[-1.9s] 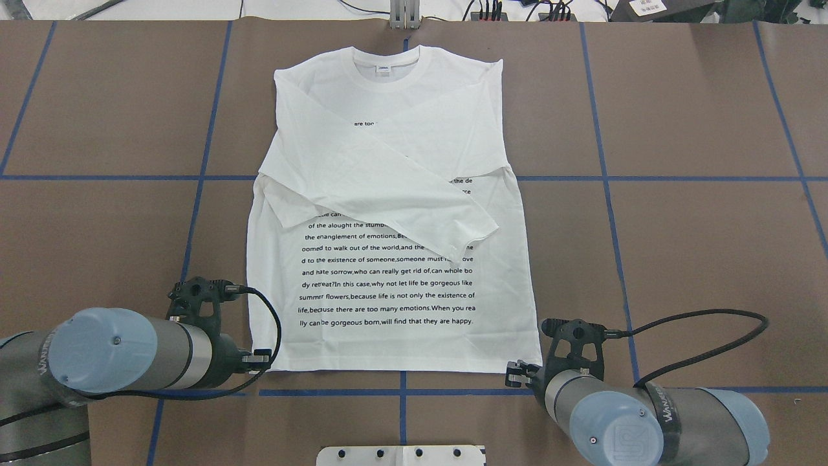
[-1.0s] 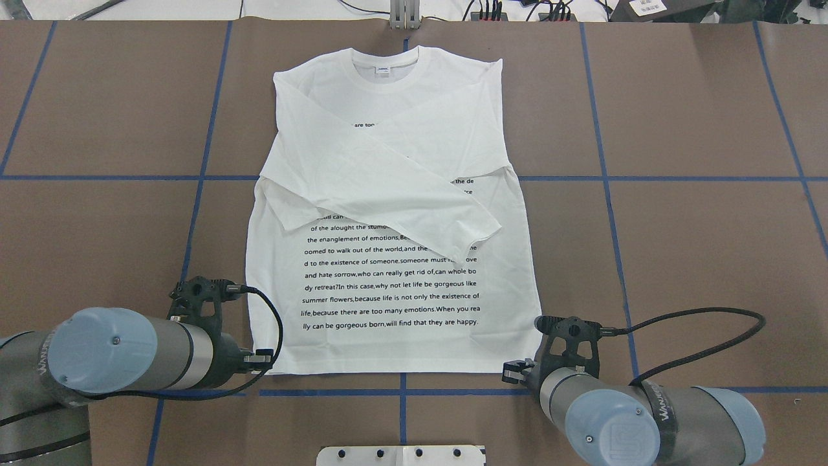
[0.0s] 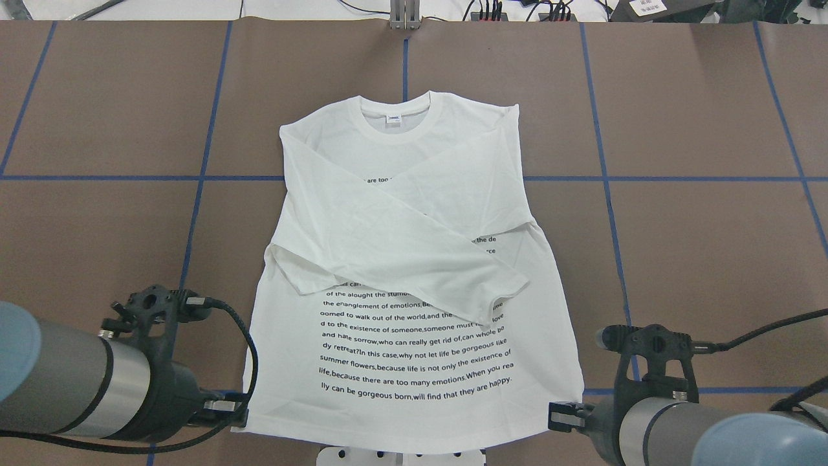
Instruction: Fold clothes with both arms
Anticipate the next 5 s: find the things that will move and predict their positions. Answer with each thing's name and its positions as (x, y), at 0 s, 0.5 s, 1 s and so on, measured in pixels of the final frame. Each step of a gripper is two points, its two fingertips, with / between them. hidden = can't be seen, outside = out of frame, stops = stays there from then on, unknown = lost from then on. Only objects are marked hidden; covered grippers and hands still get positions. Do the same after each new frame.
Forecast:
white printed T-shirt: (411, 282) (407, 285) (399, 222) (399, 218) (399, 214) stops
robot's left gripper: (237, 424)/(238, 424) (248, 321)/(248, 321) (236, 224)/(237, 224) (254, 176)/(254, 176) (266, 156)/(267, 156) (270, 147)/(271, 147) (265, 146)/(267, 146) (246, 153)/(271, 157) (221, 217)/(268, 227) (237, 266)/(282, 275) (251, 274)/(285, 280)
robot's right gripper: (576, 413)/(578, 414) (543, 334)/(546, 335) (549, 241)/(552, 242) (535, 172)/(538, 173) (521, 148)/(523, 149) (530, 149)/(532, 149) (529, 151)/(532, 151) (514, 147)/(552, 153) (516, 148)/(566, 154) stops

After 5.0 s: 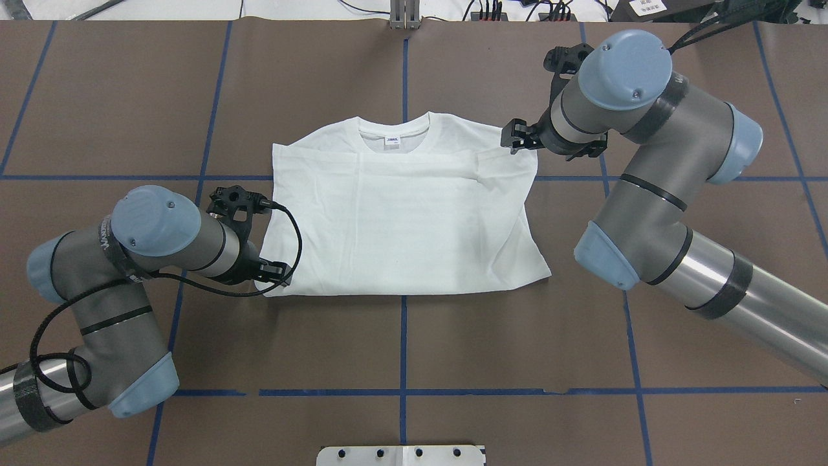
white printed T-shirt: (400, 210) (400, 210) (384, 214) (354, 197) (323, 175) (312, 167) stops
robot's left gripper: (252, 274)/(285, 280) (270, 277)/(278, 278) (228, 249)/(229, 249) (185, 138)/(186, 138) (212, 71)/(213, 72) (191, 78)/(216, 88) (170, 80)/(213, 97) stops
robot's right gripper: (515, 150)/(565, 156) (514, 150)/(564, 156) (512, 151)/(562, 157) (503, 153)/(553, 159) (495, 156)/(546, 162) (434, 130)/(481, 142) (396, 123)/(436, 135) (397, 140)/(431, 150) (401, 148)/(431, 156) (412, 153)/(423, 157) (415, 155)/(416, 155)

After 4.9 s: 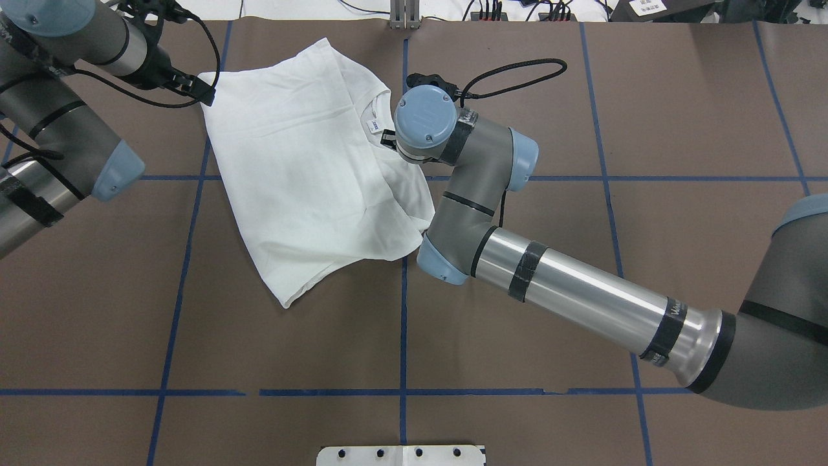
white printed T-shirt: (312, 167) (344, 180) (389, 192) (408, 199) stops
robot's left gripper: (168, 85)/(210, 102) (170, 86)/(213, 102) (172, 88)/(215, 104) (179, 93)/(221, 107) (195, 112)/(237, 125) (255, 225)/(298, 232) (298, 306)/(345, 311) (310, 319)/(357, 324) (330, 322)/(366, 327) (333, 324)/(365, 330) (331, 316)/(360, 321)
robot's right gripper: (414, 154)/(416, 155) (455, 178)/(456, 179) (502, 201)/(504, 201) (514, 214)/(516, 214) (505, 213)/(531, 219) (519, 190)/(567, 197) stops

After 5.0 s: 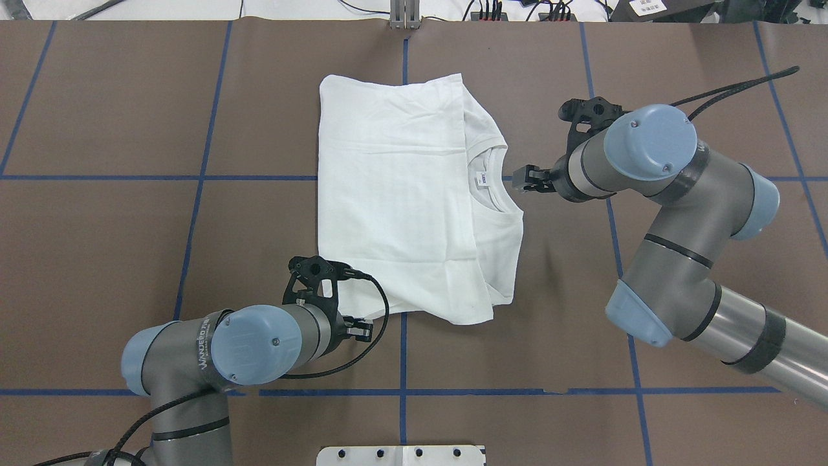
robot's left gripper: (331, 316)/(360, 321) (332, 313)/(356, 316) (332, 314)/(355, 317) (332, 315)/(357, 319) (332, 317)/(357, 321) (331, 320)/(359, 325) (334, 321)/(358, 325) (343, 316)/(344, 316) (334, 308)/(335, 309) (309, 312)/(309, 312) (308, 323)/(309, 324)

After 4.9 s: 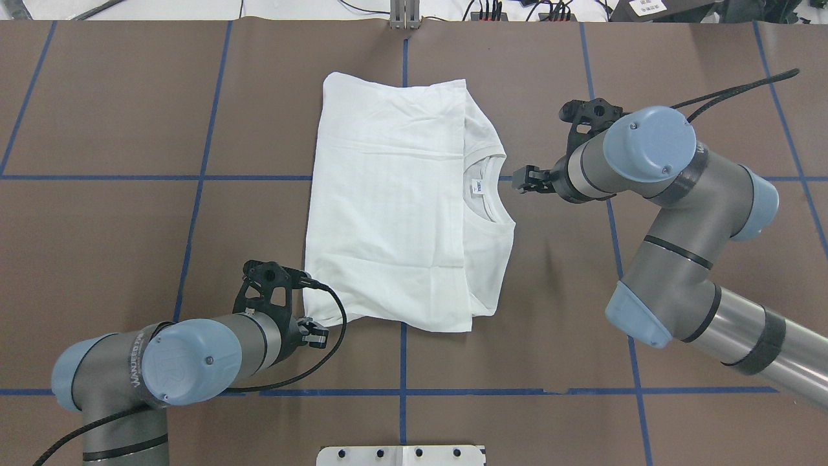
robot's left gripper: (308, 321)/(309, 321) (301, 325)/(322, 331) (286, 329)/(333, 341) (285, 308)/(330, 313) (294, 306)/(336, 307) (300, 309)/(340, 310) (311, 314)/(340, 315) (329, 318)/(330, 318) (329, 318)/(330, 318) (332, 320)/(333, 320) (335, 322)/(336, 322)
robot's right gripper: (523, 189)/(571, 195) (522, 188)/(570, 195) (515, 191)/(564, 199) (513, 193)/(561, 201) (512, 193)/(561, 201) (513, 193)/(562, 201) (514, 194)/(562, 201) (510, 197)/(558, 207) (486, 245)/(531, 275) (468, 286)/(505, 326) (460, 294)/(493, 334)

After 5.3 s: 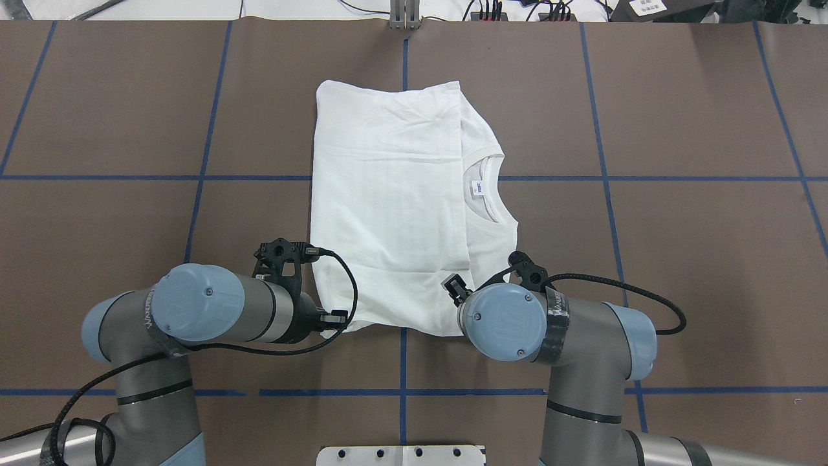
white printed T-shirt: (406, 210) (406, 210) (406, 210) (406, 210) (413, 224) (416, 267) (420, 270) (423, 263) (426, 259) (425, 250) (422, 240)
robot's left gripper: (335, 322)/(336, 323) (334, 323)/(335, 323) (332, 323)/(334, 323) (332, 323)/(333, 323) (334, 326)/(335, 326) (319, 359)/(321, 359) (334, 324)/(335, 324) (339, 254)/(341, 254) (352, 224)/(353, 224) (351, 196)/(353, 196) (351, 181)/(352, 181)
robot's right gripper: (458, 296)/(490, 335) (461, 307)/(493, 344) (467, 307)/(487, 331) (477, 309)/(478, 311) (479, 323)/(480, 325) (505, 359)/(507, 361) (518, 317)/(520, 319) (498, 261)/(500, 262) (493, 225)/(495, 226) (486, 203)/(487, 204) (486, 197)/(488, 198)

